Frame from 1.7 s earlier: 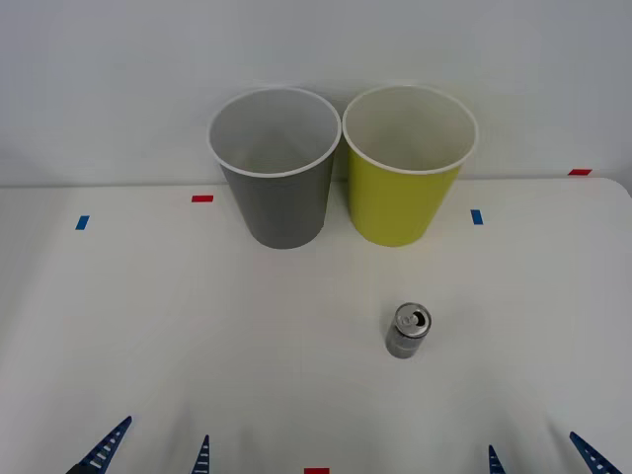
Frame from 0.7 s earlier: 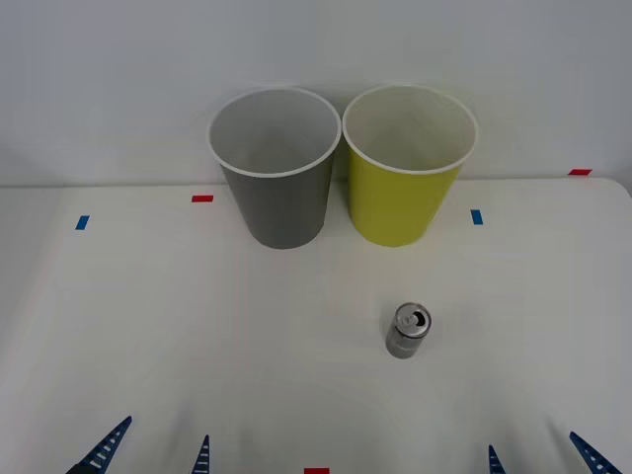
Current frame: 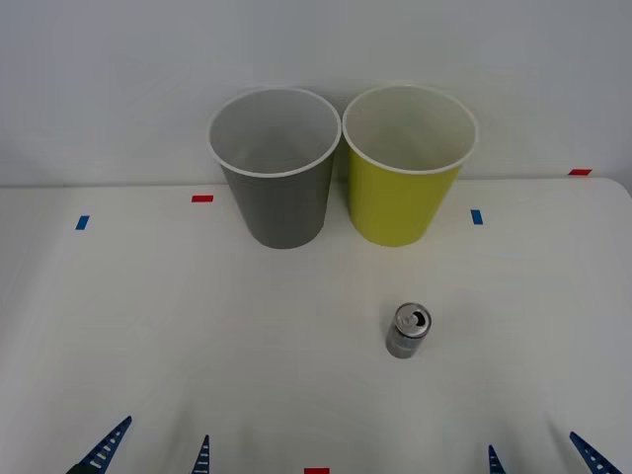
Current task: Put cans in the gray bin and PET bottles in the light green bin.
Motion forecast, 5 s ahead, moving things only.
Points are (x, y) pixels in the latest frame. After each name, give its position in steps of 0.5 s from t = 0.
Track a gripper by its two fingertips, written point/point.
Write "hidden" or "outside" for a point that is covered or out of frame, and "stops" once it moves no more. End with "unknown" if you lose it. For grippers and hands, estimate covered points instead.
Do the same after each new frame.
robot's right gripper: (490, 451)/(566, 439) (490, 451)/(566, 439) (490, 451)/(566, 439) (490, 451)/(566, 439) (489, 453)/(564, 440) (469, 442)/(544, 424) (437, 420)/(507, 398) (398, 388)/(464, 366) (383, 360)/(445, 338) (376, 344)/(437, 324) (368, 321)/(428, 304)

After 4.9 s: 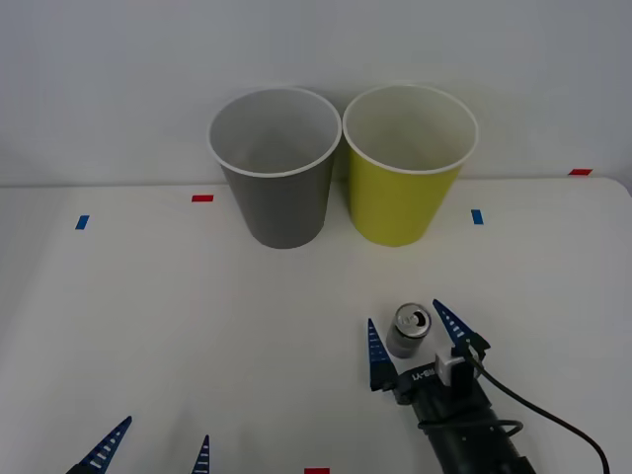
silver Pepsi can: (408, 331) (405, 324) (403, 318) (401, 310) (399, 282) (390, 233) (367, 163) (328, 113) (297, 83) (284, 72) (275, 74)
robot's right gripper: (368, 323)/(428, 305) (376, 317)/(428, 302) (397, 309)/(405, 307) (386, 294)/(392, 293) (384, 270)/(390, 268) (377, 219)/(383, 216) (346, 154)/(353, 152) (305, 96)/(312, 94) (272, 62)/(279, 60) (264, 56)/(269, 54) (249, 63)/(253, 61)

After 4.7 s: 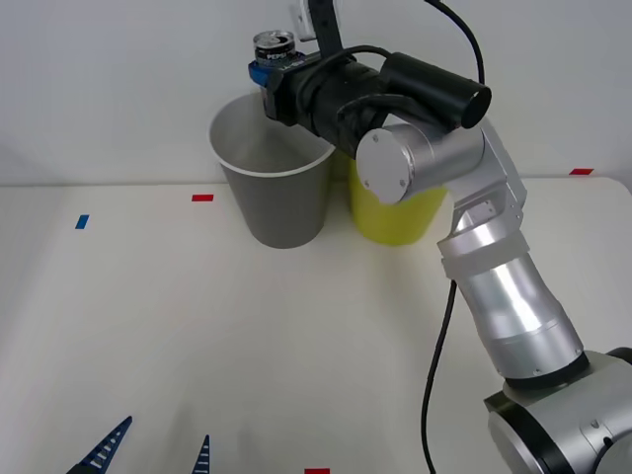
silver Pepsi can: (278, 72) (273, 76) (268, 79) (269, 133) hidden hidden hidden hidden hidden hidden hidden
robot's right gripper: (256, 60)/(261, 59) (247, 60)/(252, 59) (244, 58)/(249, 57) (225, 65)/(268, 49) (202, 45)/(269, 18) (269, 47)/(337, 11) (371, 77)/(445, 45) (430, 157)/(501, 133) (449, 229)/(516, 213) (445, 243)/(512, 230) (453, 253)/(525, 238)

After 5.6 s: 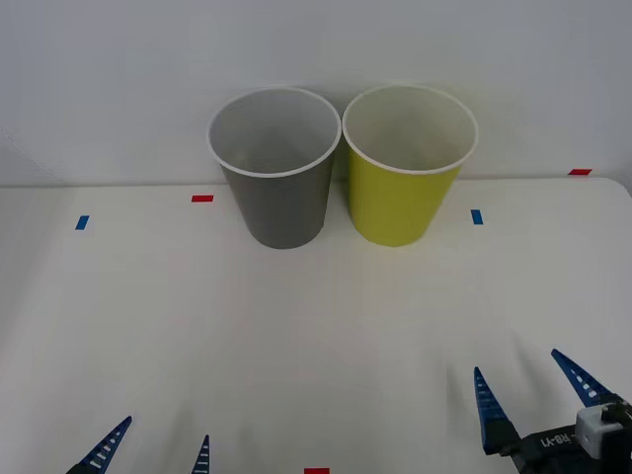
robot's right gripper: (473, 365)/(544, 349) (490, 443)/(563, 428) (491, 469)/(565, 455) stops

